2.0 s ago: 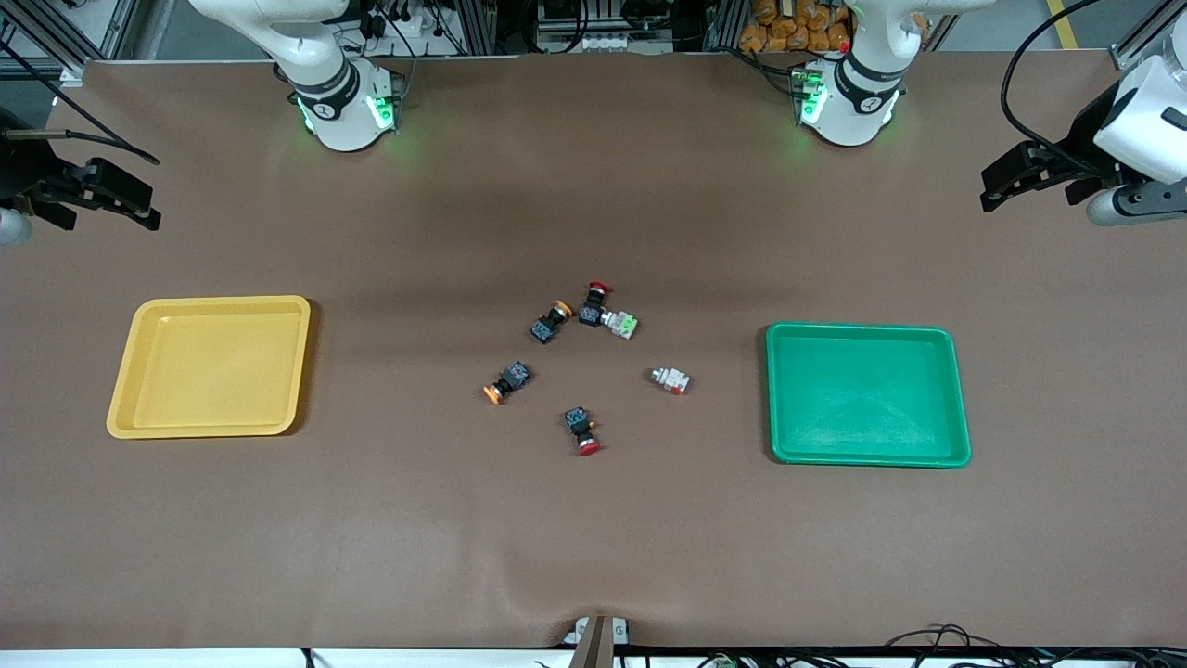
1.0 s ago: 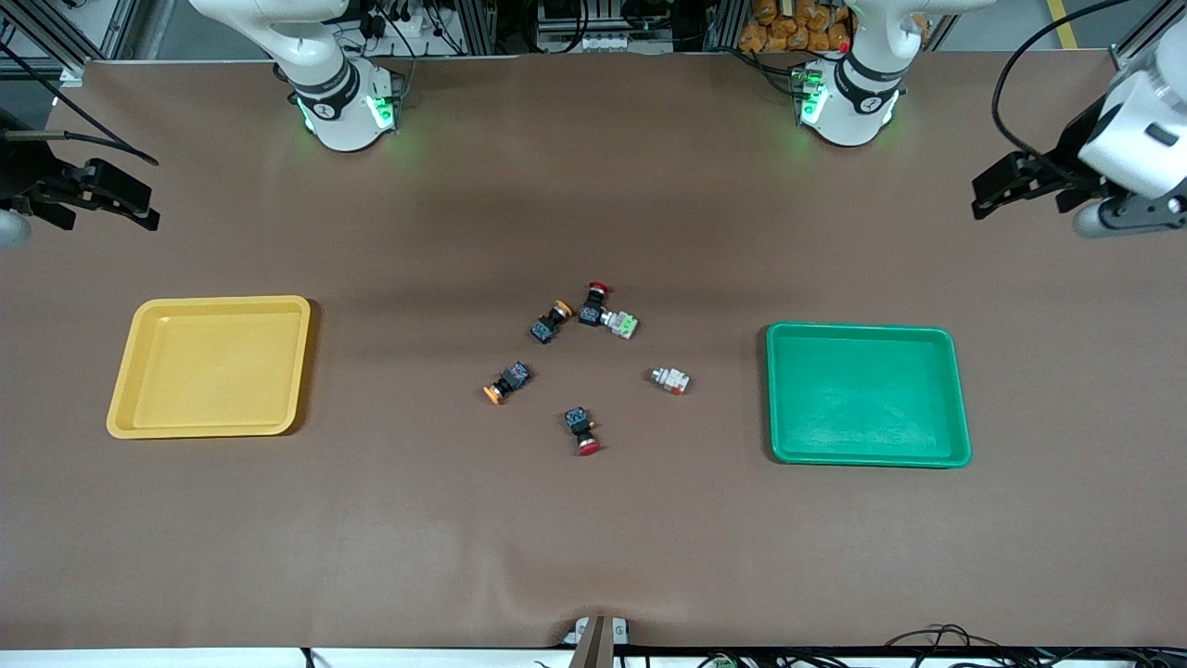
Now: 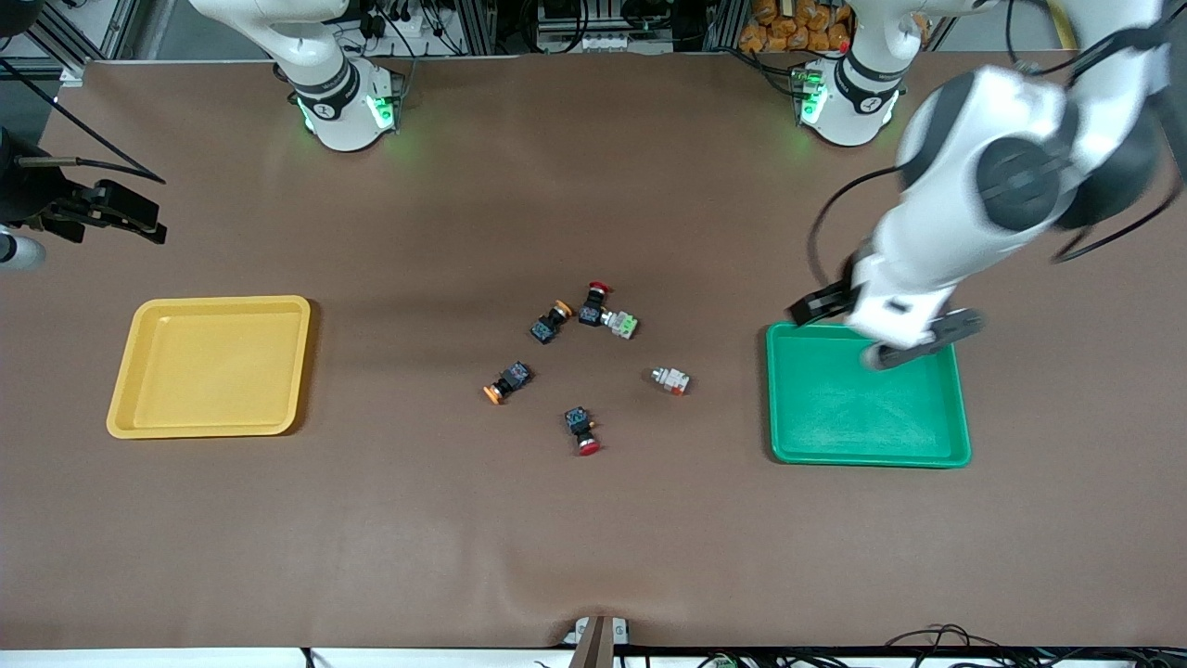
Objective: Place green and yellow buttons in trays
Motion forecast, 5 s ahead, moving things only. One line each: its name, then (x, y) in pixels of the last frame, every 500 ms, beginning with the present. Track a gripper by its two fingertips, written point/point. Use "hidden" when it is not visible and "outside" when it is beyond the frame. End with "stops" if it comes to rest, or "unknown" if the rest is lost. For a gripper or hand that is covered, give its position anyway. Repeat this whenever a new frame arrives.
robot's left gripper: (797, 324)/(854, 299) (736, 351)/(786, 323) (706, 369)/(750, 337) (675, 385)/(713, 351) (669, 387)/(706, 353) (669, 397)/(699, 360) (668, 401)/(693, 360) (667, 399)/(690, 357) (669, 391)/(684, 362) (672, 388)/(683, 368) (680, 389)/(692, 368)
robot's right gripper: (86, 236)/(161, 236) (101, 252)/(174, 252) (123, 283)/(193, 284) (171, 296)/(236, 306) (237, 323)/(291, 341) (310, 340)/(355, 366) (407, 360)/(443, 395) (446, 366)/(479, 401) (477, 365)/(505, 402) (495, 365)/(518, 395) (500, 370)/(513, 385)

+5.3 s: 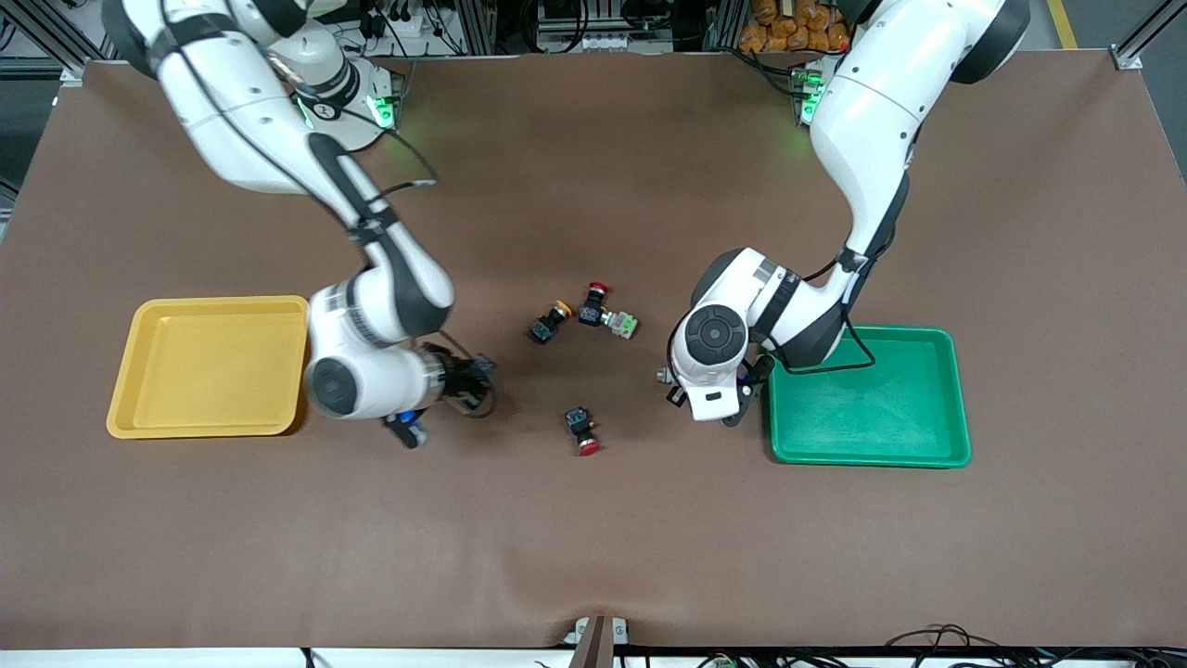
black push button with large yellow cap: (475, 373) (378, 361) (261, 343) (214, 350) (221, 354) (228, 356) (228, 356) (228, 356) hidden (228, 356) (228, 356)
white push button: (670, 380) (670, 380) (670, 380) (670, 380) (670, 380) (670, 380) (670, 380) (672, 381) (677, 384) (691, 389) (725, 395)
robot's left gripper: (687, 385)/(698, 367) (685, 388)/(700, 363) (683, 389)/(698, 364) (681, 396)/(693, 372) (681, 393)/(690, 373) (682, 390)/(689, 376) (682, 391)/(688, 377) (684, 393)/(690, 379) (693, 393)/(698, 382) (704, 399)/(708, 387) (744, 409)/(749, 397)
robot's right gripper: (470, 365)/(485, 379) (374, 356)/(392, 367) (253, 340)/(271, 343) (200, 346)/(216, 339) (194, 357)/(227, 339) (197, 356)/(230, 339) (221, 334)/(258, 330) (281, 315)/(323, 327) (356, 305)/(399, 329) (470, 300)/(505, 334) (511, 302)/(542, 338)

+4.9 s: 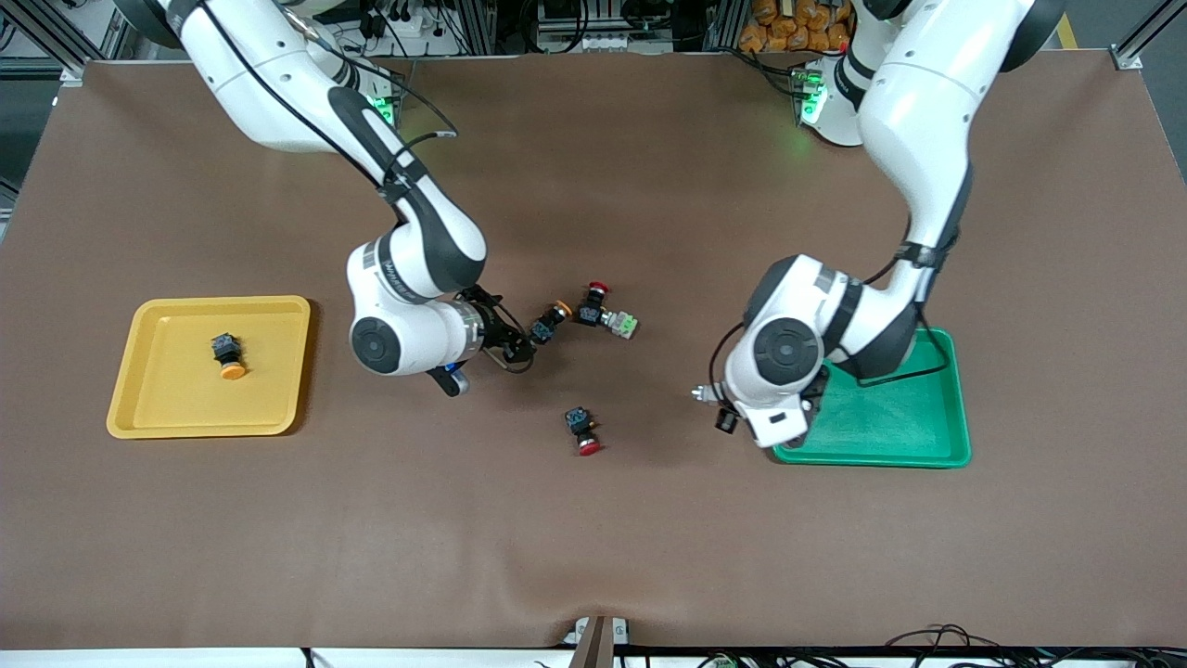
black push button with yellow cap: (551, 321) (551, 321) (550, 321) (497, 316) (382, 322) (331, 337) (289, 353) (265, 362) stops
white push button: (710, 393) (770, 402) (824, 408) (843, 401) (855, 402) stops
robot's left gripper: (731, 406)/(736, 393) (791, 414)/(796, 401) (848, 423)/(853, 410) (865, 415)/(872, 402) (855, 424)/(876, 386) (793, 415)/(815, 374) (718, 389)/(740, 343) (656, 354)/(677, 309) (625, 343)/(644, 299) (622, 345)/(638, 301) (614, 343)/(631, 299)
robot's right gripper: (502, 300)/(534, 336) (524, 306)/(554, 342) (540, 318)/(556, 336) (485, 313)/(500, 328) (368, 324)/(387, 334) (265, 349)/(284, 352) (246, 359)/(265, 358) (232, 364)/(274, 361) (190, 395)/(238, 386) (112, 405)/(168, 393) (27, 331)/(93, 312)

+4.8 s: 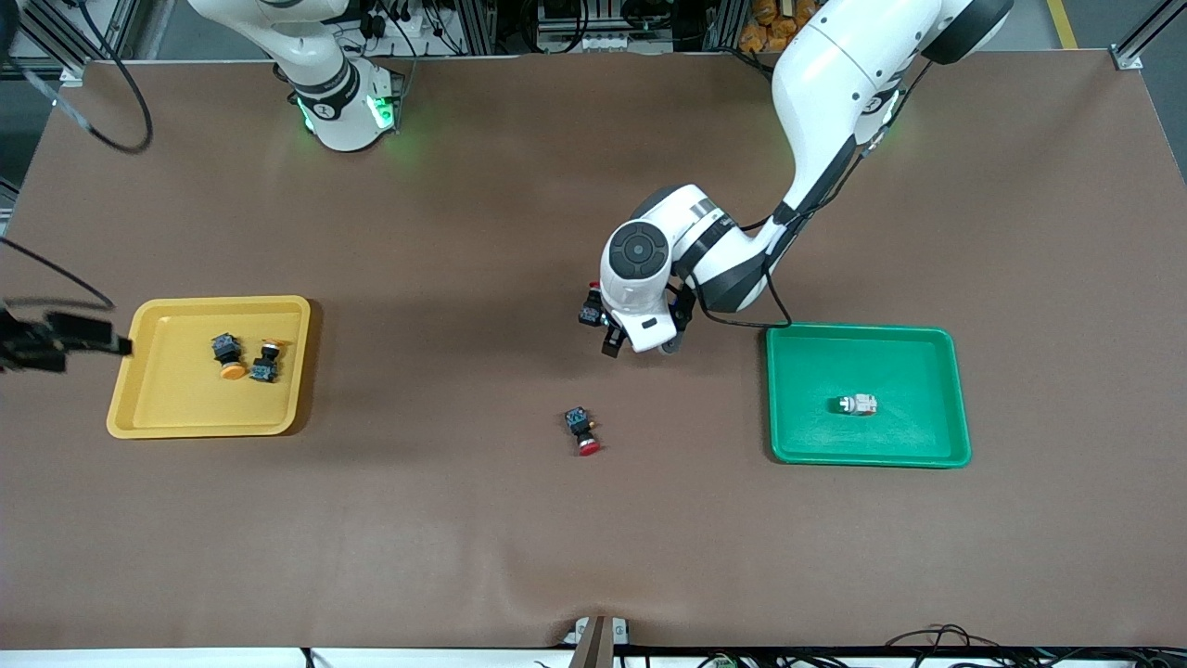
white and green push button: hidden hidden hidden hidden hidden (666, 349) (758, 381) (832, 392) (898, 393) (916, 395) (920, 392)
robot's left gripper: (616, 344)/(632, 299) (610, 341)/(627, 298) (616, 340)/(631, 297) (623, 334)/(630, 312) (627, 339)/(632, 319) (671, 359)/(675, 337) (771, 394)/(775, 371) (839, 410)/(844, 386) (910, 409)/(917, 386) (923, 410)/(932, 389) (928, 425)/(947, 382)
robot's right gripper: (65, 362)/(127, 347) (12, 255)/(78, 248) (56, 220)/(124, 225) (93, 197)/(157, 199) (75, 186)/(144, 188) (59, 205)/(132, 207) (67, 206)/(141, 206) stops

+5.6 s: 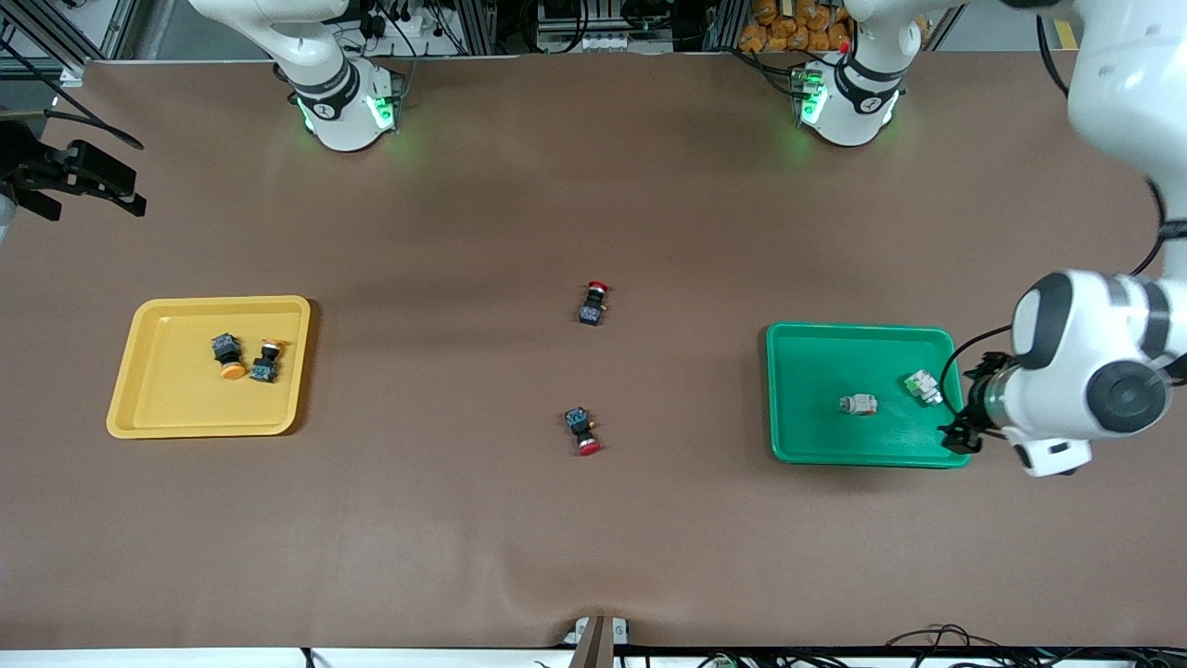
robot's left gripper: (949, 428)/(971, 377) (1025, 382)/(1047, 320) (1012, 332)/(1055, 274) (1007, 269)/(1073, 226) (1017, 218)/(1091, 192) (1000, 218)/(1073, 205) (989, 226)/(1062, 219) (990, 233)/(1063, 226) (1000, 240)/(1073, 233) (984, 248)/(1056, 242) (968, 246)/(1042, 242)

